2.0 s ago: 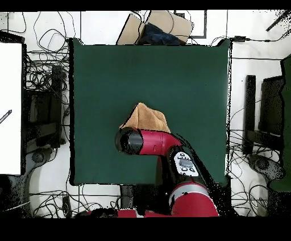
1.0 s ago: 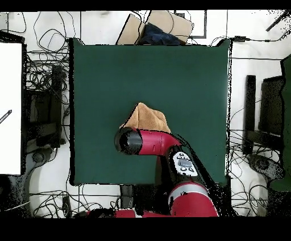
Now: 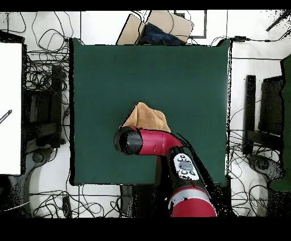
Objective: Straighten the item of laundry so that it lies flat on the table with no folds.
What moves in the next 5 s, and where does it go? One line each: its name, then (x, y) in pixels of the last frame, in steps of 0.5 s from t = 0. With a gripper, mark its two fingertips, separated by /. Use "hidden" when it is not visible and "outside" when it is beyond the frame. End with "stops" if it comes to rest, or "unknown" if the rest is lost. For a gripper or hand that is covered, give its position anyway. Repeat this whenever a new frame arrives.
tan towel: (145, 126) (147, 126) (150, 127) (156, 131) (163, 138) (170, 138) (185, 143) (195, 148) (190, 143) (181, 137) (176, 135)
gripper: (133, 132)/(133, 132) (134, 127)/(134, 127) (136, 131)/(136, 131) (154, 142)/(154, 142) (169, 149)/(169, 149) (178, 150)/(178, 150) (198, 156)/(198, 156) (208, 162)/(208, 162) (200, 153)/(200, 153) (169, 125)/(169, 125) (157, 127)/(157, 127)

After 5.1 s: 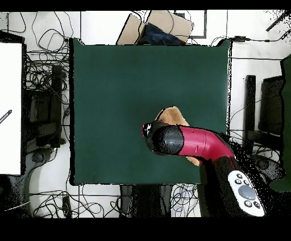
tan towel: (175, 135) (175, 132) (171, 131) (168, 129) (166, 126) (164, 121) (161, 109) (158, 104) (153, 100) stops
gripper: (156, 127)/(156, 127) (158, 121)/(158, 121) (154, 112)/(154, 112) (149, 112)/(149, 112) (148, 108)/(148, 108) (148, 102)/(148, 102) (148, 88)/(148, 88) (146, 85)/(146, 85) (142, 87)/(153, 86) (144, 88)/(154, 88) (141, 99)/(151, 98)

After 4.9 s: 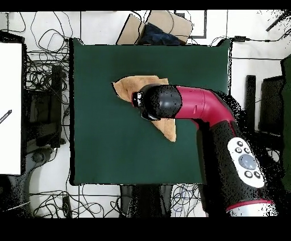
gripper: (142, 96)/(152, 96) (142, 102)/(152, 101) (144, 98)/(154, 98) (150, 92)/(161, 91) (165, 92)/(175, 92) (163, 91)/(172, 91) (157, 94)/(166, 94) (158, 92)/(167, 91) (159, 90)/(168, 90) (157, 91)/(166, 91) (154, 96)/(162, 96)

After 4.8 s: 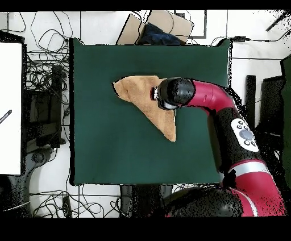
tan towel: (152, 100) (152, 100) (152, 100) (152, 101) (152, 100) (152, 100) (156, 98) (163, 94) (168, 90) (165, 86) (165, 86)
gripper: (155, 95)/(163, 95) (154, 94)/(163, 94) (154, 91)/(163, 91) (151, 94)/(159, 95) (156, 94)/(156, 94) (156, 94)/(156, 94) (163, 90)/(163, 90) (174, 84)/(174, 84) (180, 81)/(180, 81) (177, 82)/(186, 82) (178, 82)/(187, 83)

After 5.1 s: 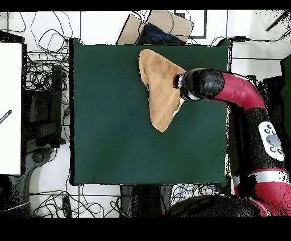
gripper: (178, 82)/(187, 83) (178, 82)/(187, 83) (175, 85)/(184, 85) (169, 91)/(179, 91) (165, 94)/(174, 94) (157, 101)/(165, 101) (153, 105)/(161, 105) (153, 105)/(161, 105) (157, 105)/(157, 105) (156, 105)/(158, 105) (153, 105)/(161, 105)

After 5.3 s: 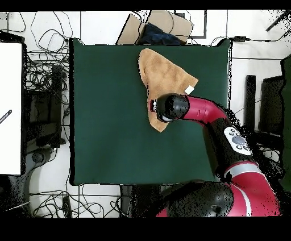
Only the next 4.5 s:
gripper: (155, 106)/(163, 106) (158, 111)/(166, 111) (158, 111)/(165, 111) (162, 111)/(162, 111) (162, 111)/(162, 111) (157, 111)/(165, 111) (157, 111)/(165, 111) (160, 110)/(164, 110) (163, 110)/(163, 110) (163, 110)/(163, 110)

